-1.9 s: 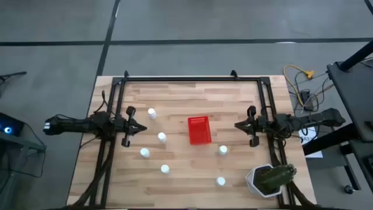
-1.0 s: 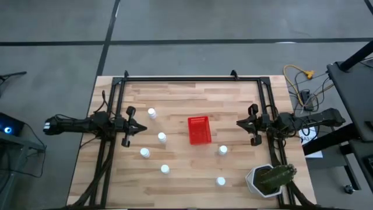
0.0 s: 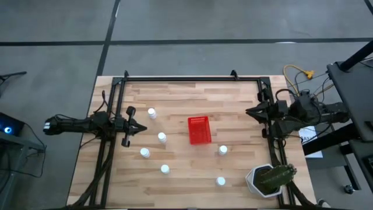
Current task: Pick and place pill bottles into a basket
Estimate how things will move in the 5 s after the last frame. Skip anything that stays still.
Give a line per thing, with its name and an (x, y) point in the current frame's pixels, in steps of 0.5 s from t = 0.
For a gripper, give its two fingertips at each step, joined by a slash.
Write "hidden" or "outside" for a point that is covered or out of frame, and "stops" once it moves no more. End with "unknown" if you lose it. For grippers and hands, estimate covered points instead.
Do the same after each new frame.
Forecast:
robot's right gripper: (245, 112)/(245, 111) (243, 112)/(243, 111) (237, 119)/(237, 118) (230, 124)/(230, 123) (228, 129)/(227, 128) (227, 131)/(226, 129) (228, 134)/(226, 127) (228, 144)/(225, 136) (227, 151)/(223, 143) (224, 154)/(220, 146) (223, 154)/(220, 146)

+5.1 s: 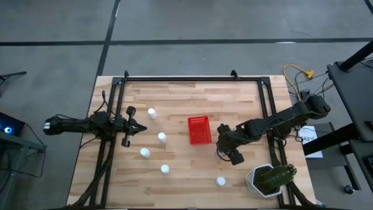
white pill bottle: (223, 151) (223, 151) (223, 151) (221, 148) (217, 141) (213, 135) (209, 126) (204, 123) stops
robot's right gripper: (223, 155)/(219, 147) (223, 156)/(220, 148) (224, 155)/(220, 148) (223, 153)/(221, 147) (221, 152)/(220, 146) (217, 143)/(215, 137) (210, 126)/(209, 120) (202, 125)/(201, 120) (202, 123)/(200, 118) (203, 122)/(202, 117) (204, 122)/(203, 117)

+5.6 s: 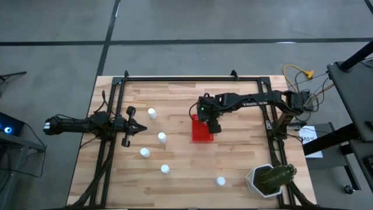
robot's right gripper: (206, 122)/(205, 117) (207, 121)/(206, 114) (207, 121)/(206, 114) (207, 120)/(206, 113) (205, 123)/(205, 117) (202, 122)/(205, 117) (202, 126)/(206, 121) (206, 128)/(210, 123) (199, 131)/(203, 127) (199, 128)/(202, 125) (187, 114)/(189, 109)

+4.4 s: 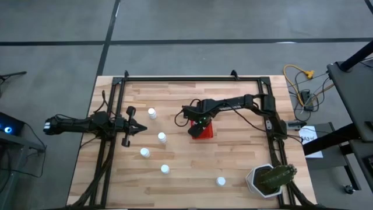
white pill bottle: hidden hidden hidden (183, 123) (181, 128) (183, 133) (184, 134) stops
robot's left gripper: (147, 128)/(147, 128) (147, 128)/(147, 128) (147, 128)/(147, 128) (147, 128)/(147, 128) (148, 128)/(148, 128) (154, 126)/(153, 134) (158, 123)/(156, 135) (175, 126)/(173, 138) (183, 127)/(182, 138) (187, 126)/(185, 138) (191, 128)/(190, 139)
robot's right gripper: (199, 130)/(202, 127) (194, 115)/(196, 110) (178, 123)/(179, 117) (179, 126)/(179, 120) (180, 133)/(180, 128) (183, 138)/(183, 133) (184, 140)/(184, 135) (187, 139)/(186, 134) stops

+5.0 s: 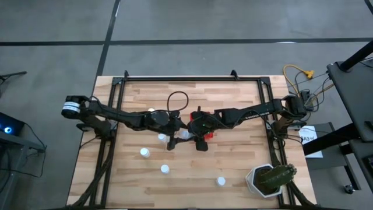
white pill bottle: (186, 134) (186, 134) (185, 133) (184, 133) (184, 133) (184, 126) (189, 121) (194, 118) stops
robot's left gripper: (191, 128)/(190, 139) (191, 129)/(190, 138) (190, 130)/(190, 137) (188, 130)/(187, 136) (186, 130)/(186, 137) (187, 121)/(187, 127) (192, 118)/(193, 124) (197, 115)/(197, 120) stops
robot's right gripper: (187, 139)/(187, 134) (187, 139)/(187, 134) (187, 139)/(187, 134) (190, 140)/(189, 132) (193, 124)/(194, 118) (196, 116)/(197, 112) (201, 109)/(202, 107) stops

